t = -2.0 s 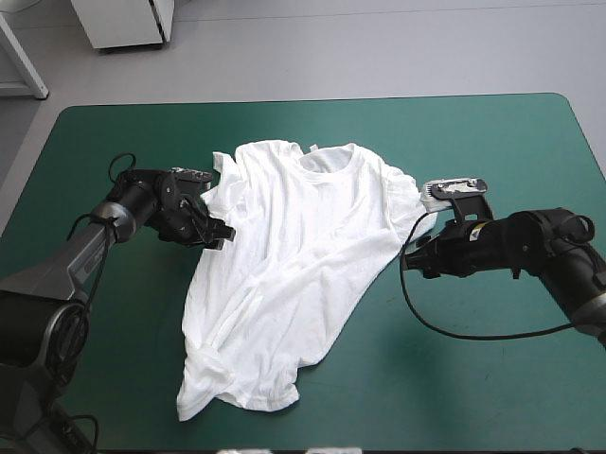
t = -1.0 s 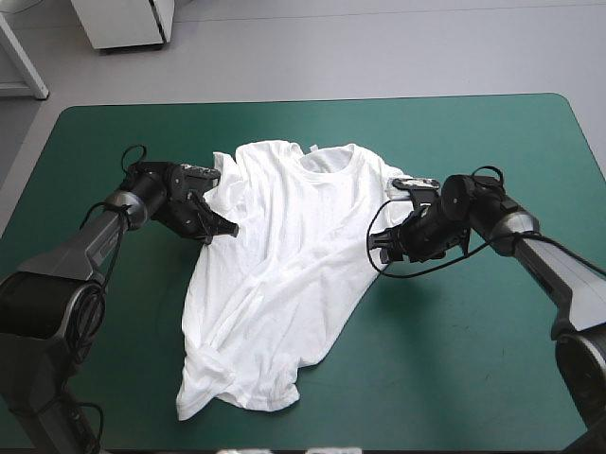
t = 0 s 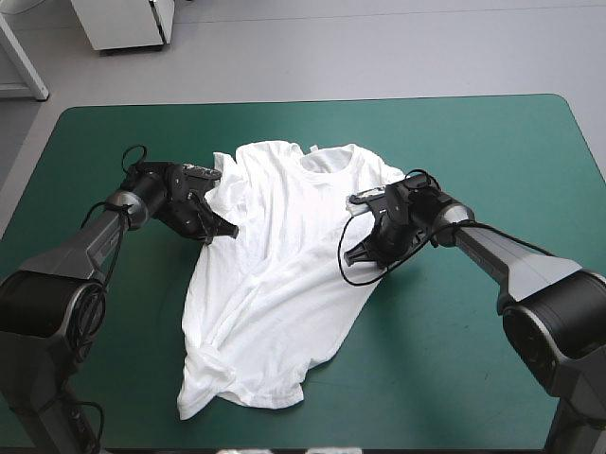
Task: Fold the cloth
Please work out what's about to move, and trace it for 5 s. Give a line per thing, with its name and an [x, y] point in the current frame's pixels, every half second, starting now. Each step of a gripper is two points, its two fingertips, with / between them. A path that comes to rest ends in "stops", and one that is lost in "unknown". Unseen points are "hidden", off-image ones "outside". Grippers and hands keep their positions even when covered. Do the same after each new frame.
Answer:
white T-shirt: [293, 263] [294, 263] [297, 259] [318, 256] [331, 205] [344, 194] [325, 174] [337, 139] [346, 172] [341, 230] [341, 255]
left gripper: [207, 242]/[209, 236] [213, 246]/[215, 240] [203, 220]/[205, 214] [192, 190]/[192, 184] [180, 133]/[180, 125] [171, 109]/[171, 100] [190, 69]/[189, 61] [218, 62]/[217, 56] [235, 142]/[234, 137] [220, 269]/[223, 265] [213, 328]/[215, 321]
right gripper: [381, 267]/[379, 259] [382, 267]/[380, 261] [404, 231]/[402, 225] [421, 186]/[419, 180] [492, 127]/[491, 119] [527, 97]/[526, 88] [470, 77]/[469, 70] [448, 77]/[448, 70] [444, 147]/[444, 142] [455, 270]/[454, 265] [463, 306]/[462, 300]

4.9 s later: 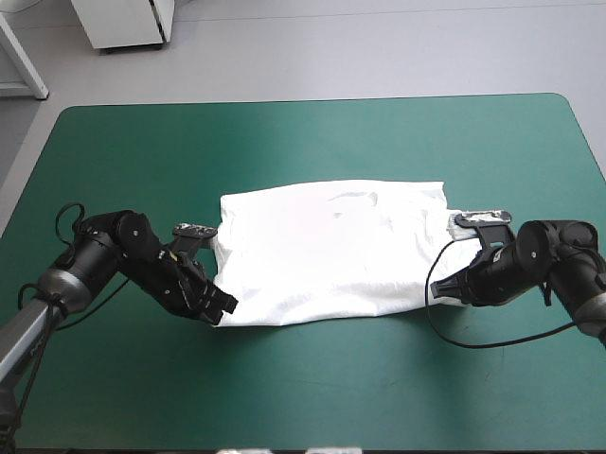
white T-shirt: [341, 252] [340, 263] [340, 267] [341, 267] [342, 268] [342, 268] [342, 268] [340, 267] [336, 267] stops
left gripper: [215, 324]/[218, 321] [207, 338]/[209, 321] [210, 316]/[212, 298] [220, 272]/[222, 259] [226, 247]/[228, 237] [227, 246]/[229, 236] [227, 245]/[229, 236] [226, 245]/[228, 236] [224, 245]/[226, 236] [212, 247]/[214, 237] [191, 265]/[193, 252]
right gripper: [463, 302]/[462, 296] [463, 319]/[461, 310] [471, 310]/[469, 295] [483, 286]/[482, 260] [488, 269]/[487, 242] [486, 262]/[485, 243] [483, 255]/[482, 244] [461, 254]/[459, 247] [414, 261]/[412, 253] [409, 250]/[401, 237] [448, 231]/[432, 206]

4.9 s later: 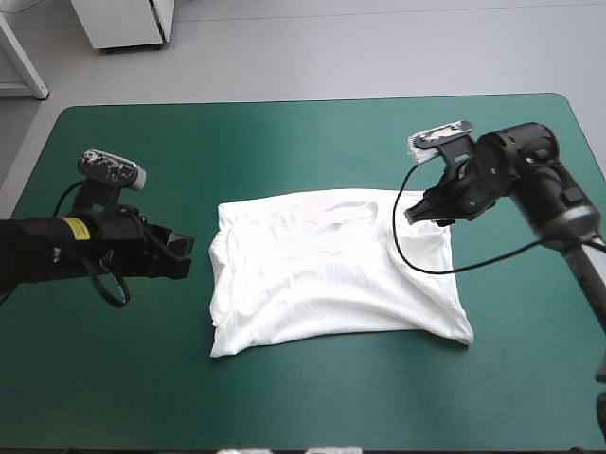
white T-shirt: [334, 267] [334, 267] [334, 267] [334, 267] [334, 267] [333, 267] [333, 267] [333, 266] [331, 263] [329, 255] [327, 242]
left gripper: [190, 251]/[193, 240] [197, 363]/[190, 335] [221, 356]/[205, 336] [229, 350]/[211, 336] [221, 344]/[213, 338] [218, 341]/[214, 339] [218, 342]/[215, 340] [219, 341]/[216, 338] [217, 310]/[214, 306] [221, 269]/[218, 264] [231, 225]/[228, 221]
right gripper: [440, 225]/[423, 202] [504, 272]/[489, 235] [502, 285]/[486, 247] [492, 317]/[477, 284] [476, 340]/[460, 310] [460, 342]/[450, 324] [453, 336]/[449, 330] [454, 327]/[450, 322] [447, 290]/[445, 285] [437, 245]/[436, 240] [425, 198]/[423, 193]

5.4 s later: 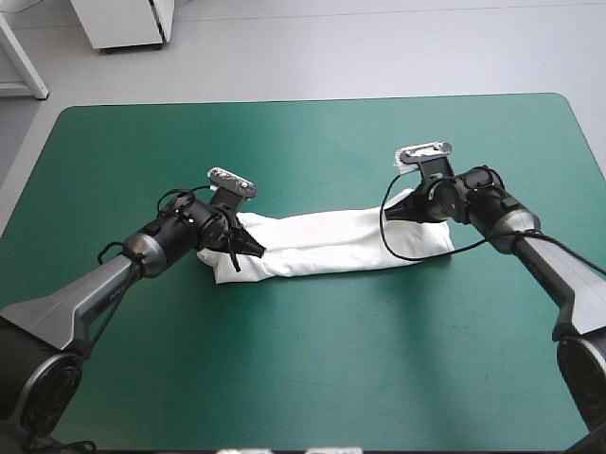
white T-shirt: [327, 242] [327, 242] [327, 242] [327, 242] [327, 242] [327, 242] [325, 242] [322, 241] [319, 239] [320, 231] [315, 226]
left gripper: [239, 227]/[235, 222] [240, 231]/[221, 216] [256, 230]/[235, 213] [299, 224]/[286, 209] [310, 236]/[301, 226] [322, 247]/[316, 242] [327, 252]/[321, 248] [327, 252]/[321, 248] [327, 251]/[321, 248] [326, 250]/[320, 247] [298, 219]/[291, 211]
right gripper: [416, 200]/[413, 194] [430, 216]/[417, 192] [497, 219]/[488, 189] [541, 218]/[541, 183] [503, 219]/[502, 188] [465, 220]/[463, 193] [439, 224]/[438, 201] [421, 231]/[421, 210] [406, 228]/[408, 211] [405, 197]/[407, 184] [394, 178]/[396, 168]

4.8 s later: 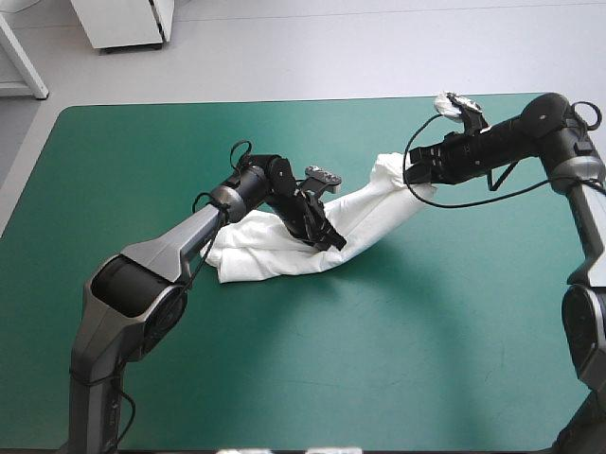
white T-shirt: [320, 226] [308, 227] [277, 238] [275, 246] [275, 246] [275, 246] [274, 246] [291, 242] [371, 231] [464, 246] [532, 256]
left gripper: [326, 250]/[320, 246] [259, 174]/[249, 160] [87, 132]/[87, 121] [106, 137]/[106, 127] [112, 140]/[112, 129] [131, 140]/[132, 131] [152, 140]/[154, 131] [158, 141]/[160, 131] [163, 143]/[165, 133] stops
right gripper: [404, 179]/[406, 168] [378, 177]/[381, 167] [277, 211]/[279, 203] [243, 219]/[241, 209] [300, 199]/[297, 188] [322, 213]/[321, 200] [318, 240]/[317, 226] [334, 244]/[333, 237] [414, 237]/[412, 231] [508, 263]/[507, 256] [578, 282]/[577, 274]

